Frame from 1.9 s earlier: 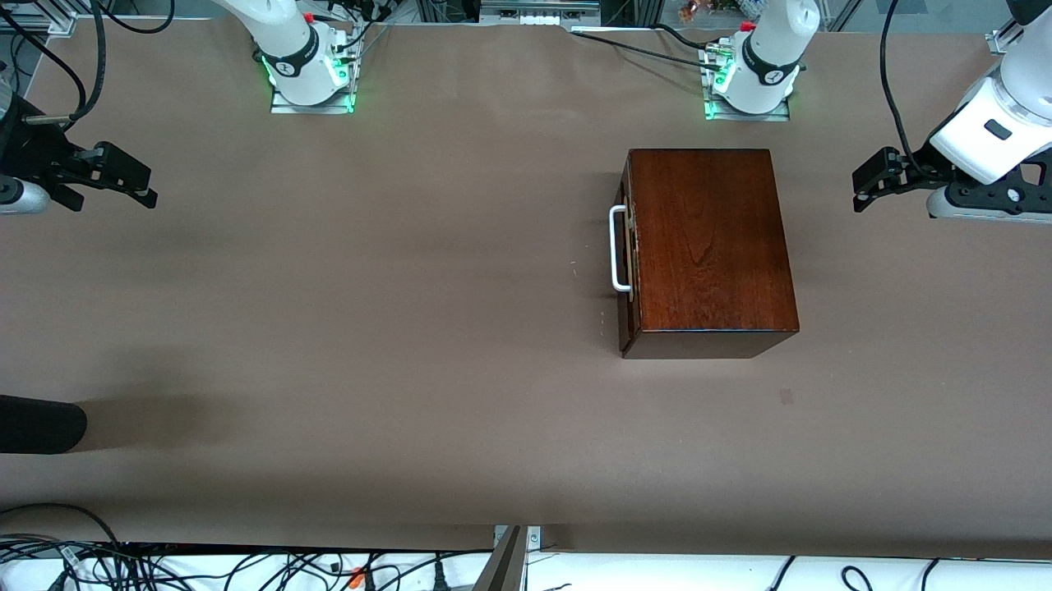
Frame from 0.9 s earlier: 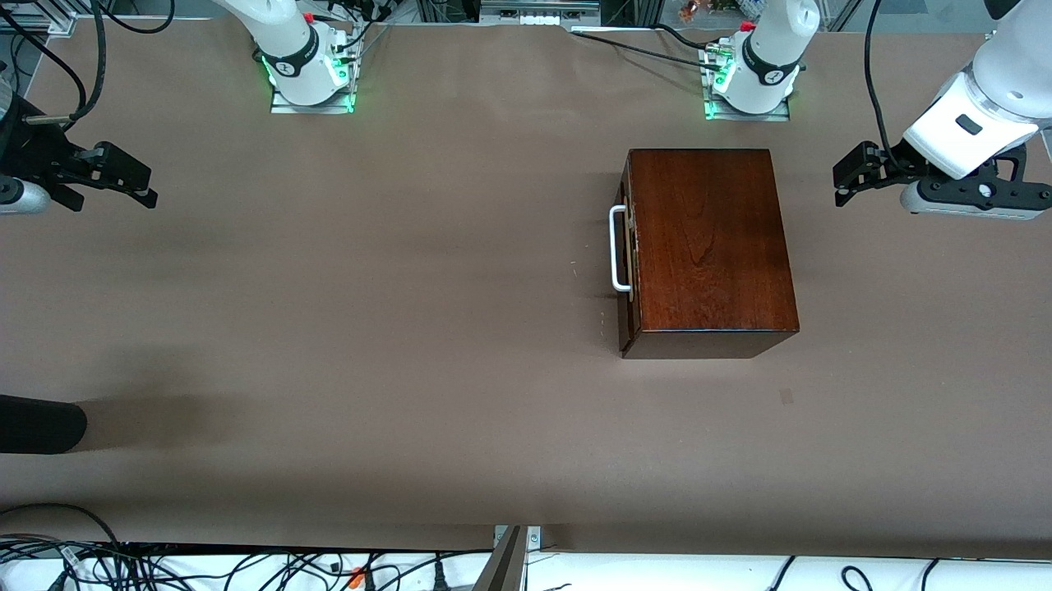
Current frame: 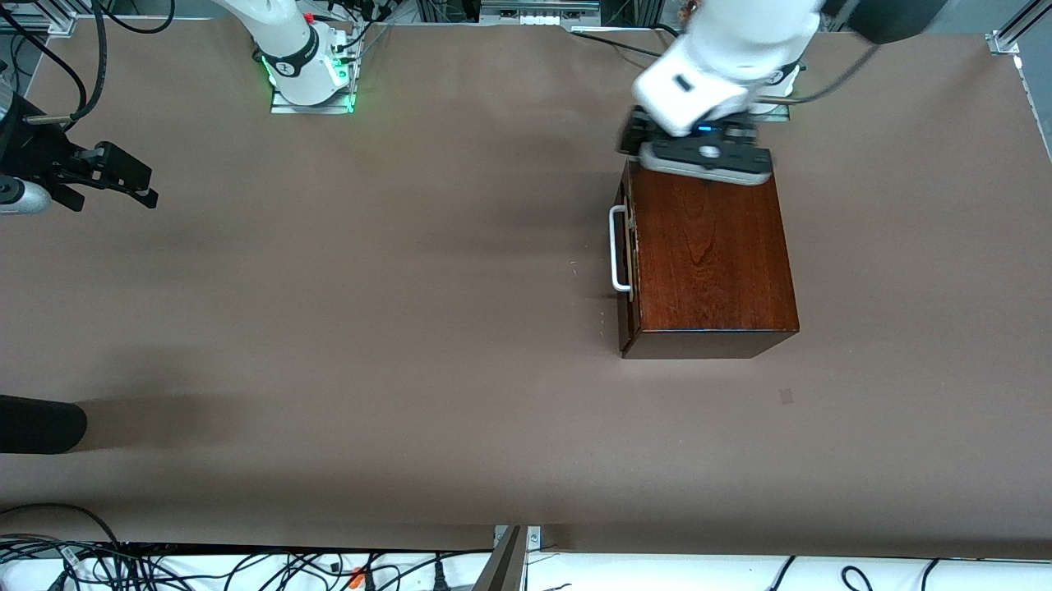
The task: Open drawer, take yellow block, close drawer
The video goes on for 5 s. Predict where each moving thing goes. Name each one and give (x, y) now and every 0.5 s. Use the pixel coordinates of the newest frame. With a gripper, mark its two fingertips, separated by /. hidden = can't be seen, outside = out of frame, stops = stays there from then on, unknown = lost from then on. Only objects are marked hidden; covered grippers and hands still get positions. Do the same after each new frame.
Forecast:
robot's left gripper: (635, 168)/(700, 178) (528, 161)/(585, 164) (525, 194)/(574, 192) (550, 222)/(596, 219) (566, 242)/(612, 242) (576, 252)/(622, 250) (579, 258)/(623, 254) (578, 263)/(622, 259) (575, 267)/(618, 263) (572, 268)/(615, 264) (554, 266)/(598, 263)

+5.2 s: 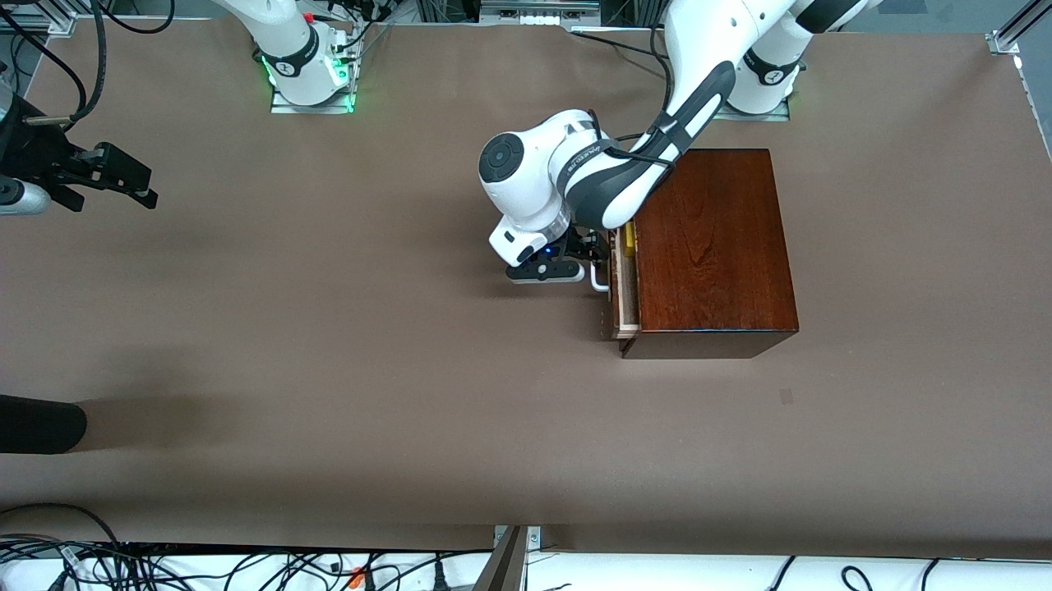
wooden drawer with white handle: (684, 250) (677, 250) (673, 250) (672, 250) (670, 250) (666, 250) (662, 250) stops
yellow block: (638, 238) (631, 238) (627, 238) (626, 238) (625, 238) (622, 238) (618, 238) stops
robot's left gripper: (551, 266)/(595, 263) (543, 265)/(588, 263) (539, 265)/(584, 263) (538, 265)/(583, 262) (537, 259)/(581, 256) (532, 250)/(576, 248) (529, 251)/(574, 248) (521, 252)/(565, 248) stops

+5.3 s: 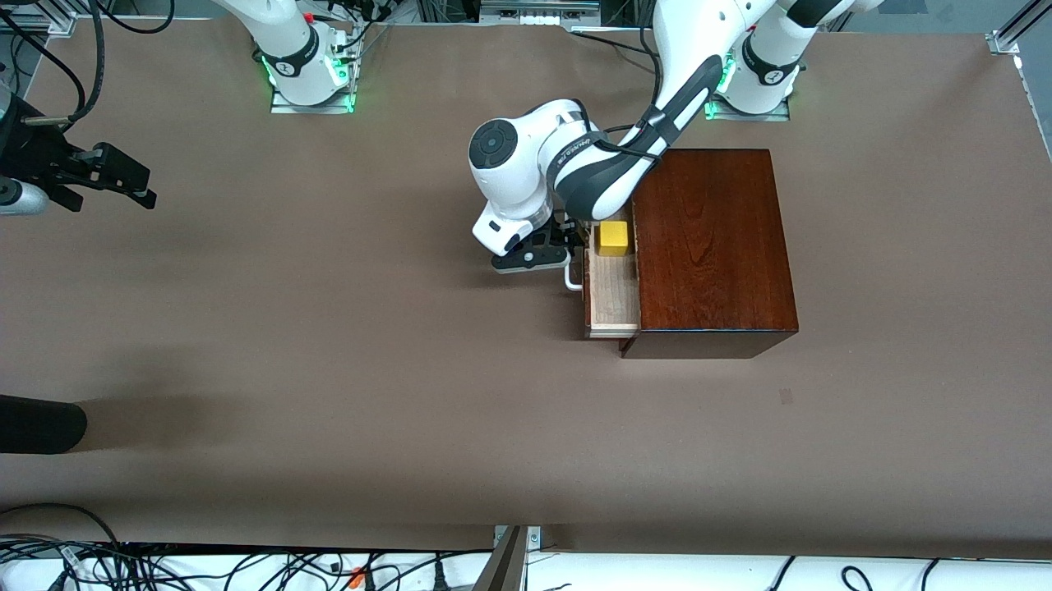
wooden drawer with white handle: (657, 250) (627, 250) (615, 250) (606, 250) stops
yellow block: (613, 238) (585, 237) (574, 236) (565, 236) stops
robot's left gripper: (525, 256)/(570, 251) (484, 249)/(529, 246) (482, 250)/(527, 247) (473, 248)/(518, 245) (470, 244)/(516, 242) (483, 236)/(530, 233) (548, 208)/(607, 201) (713, 216)/(779, 218) (793, 195)/(861, 192) (843, 190)/(910, 191) (852, 186)/(921, 189)
robot's right gripper: (82, 204)/(150, 203) (82, 204)/(149, 203) (82, 205)/(149, 203) (82, 205)/(149, 203) (82, 205)/(149, 203) (82, 205)/(149, 203) (82, 205)/(149, 203) (90, 205)/(158, 202) (162, 199)/(230, 186) (316, 162)/(373, 128) (478, 191)/(507, 145)

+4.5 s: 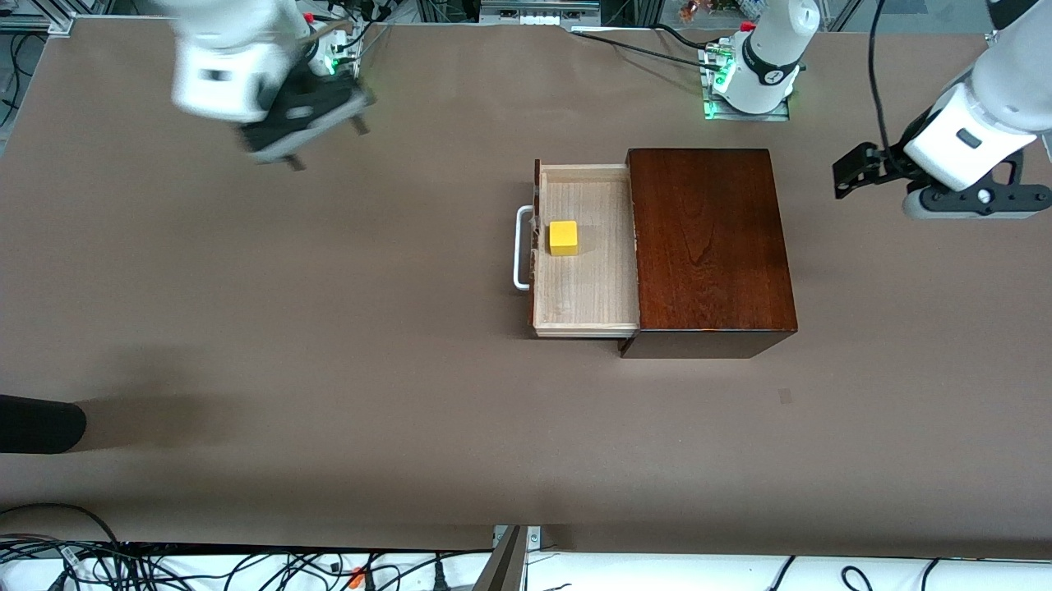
yellow block: (562, 238) (562, 238) (562, 238) (562, 238) (562, 238) (561, 238) (559, 238) (529, 245) (427, 302) (350, 337) (318, 333)
robot's left gripper: (839, 191)/(907, 192) (851, 186)/(921, 189) (856, 187)/(925, 189) (857, 188)/(927, 190) (858, 192)/(929, 195) (856, 195)/(925, 198) (852, 200)/(921, 202) (851, 200)/(920, 203) (798, 197)/(867, 208) (686, 184)/(749, 207) (585, 159)/(632, 196)
robot's right gripper: (300, 165)/(359, 132) (469, 187)/(500, 142) (540, 231)/(552, 187) (562, 247)/(567, 206) (561, 254)/(564, 214) (565, 255)/(567, 226) (564, 256)/(566, 233) (548, 252)/(556, 226) (433, 316)/(452, 289) (320, 357)/(346, 341) (295, 346)/(322, 336)

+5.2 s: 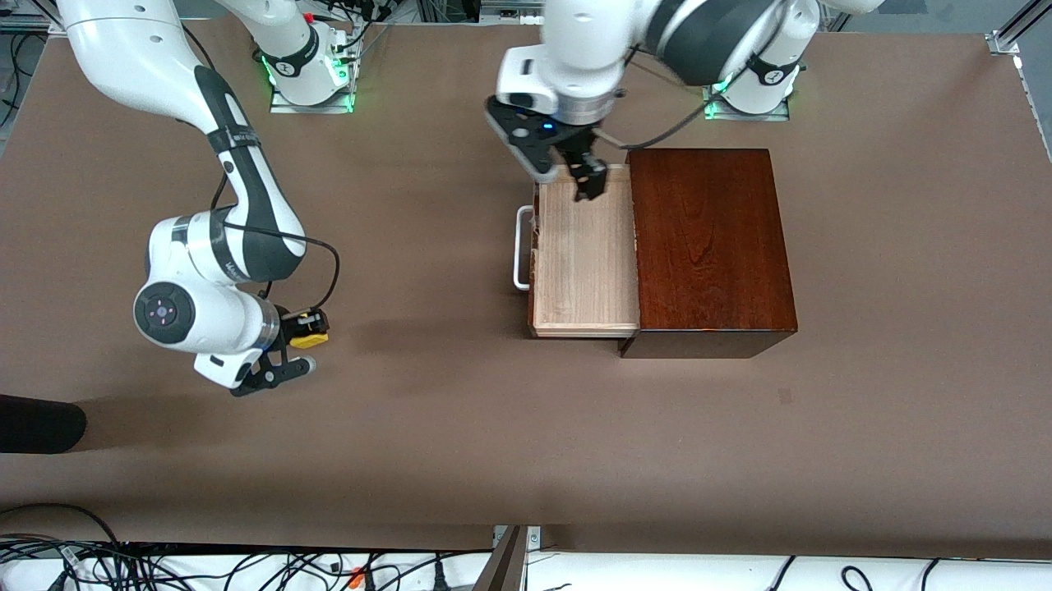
wooden drawer with white handle: (605, 250) (605, 250) (605, 250) (605, 250) (605, 250) (605, 250) (613, 250) (641, 251) (669, 251) (690, 251) (702, 250)
yellow block: (307, 332) (303, 306) (296, 300) stops
robot's left gripper: (546, 155)/(580, 197) (499, 175)/(504, 222) (513, 209)/(504, 253) (527, 217)/(519, 260) (528, 220)/(525, 263) (528, 221)/(524, 264) (531, 224)/(530, 267) (560, 226)/(561, 270) (590, 226)/(593, 271) (611, 226)/(616, 272) (625, 230)/(632, 276)
robot's right gripper: (293, 339)/(319, 330) (288, 311)/(314, 306) (282, 307)/(307, 304) (278, 307)/(303, 304) (262, 313)/(303, 309) (219, 338)/(268, 331) (158, 280)/(216, 272) (99, 227)/(166, 218) (103, 221)/(169, 212) stops

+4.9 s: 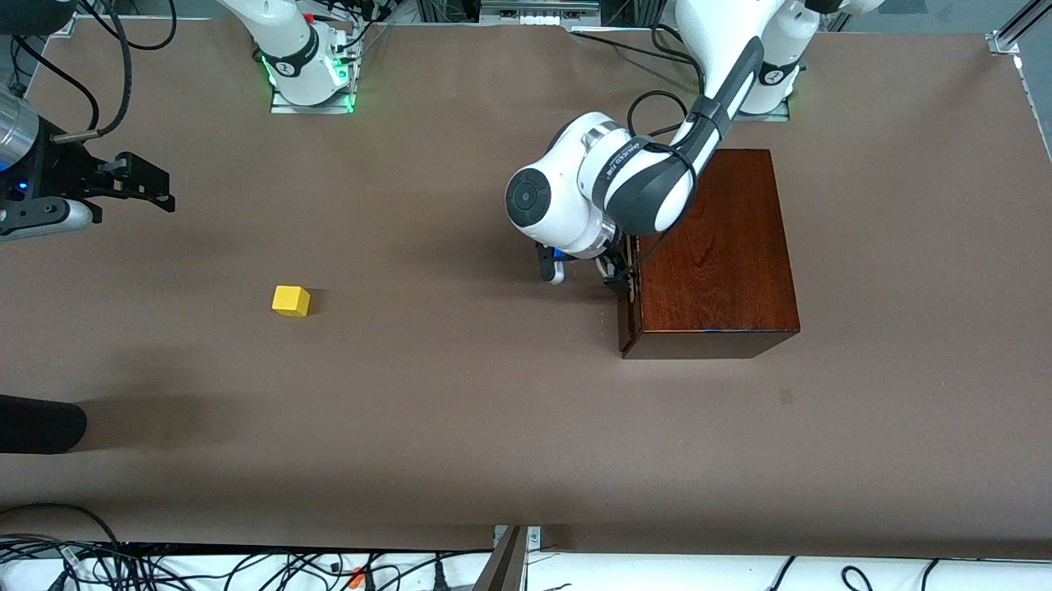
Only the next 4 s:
robot's left gripper: (625, 230)/(632, 276) (618, 234)/(626, 280) (576, 224)/(599, 268) (659, 220)/(709, 263) (788, 212)/(856, 248) (850, 205)/(922, 229) (866, 198)/(937, 216) (859, 203)/(929, 211) (866, 203)/(935, 207)

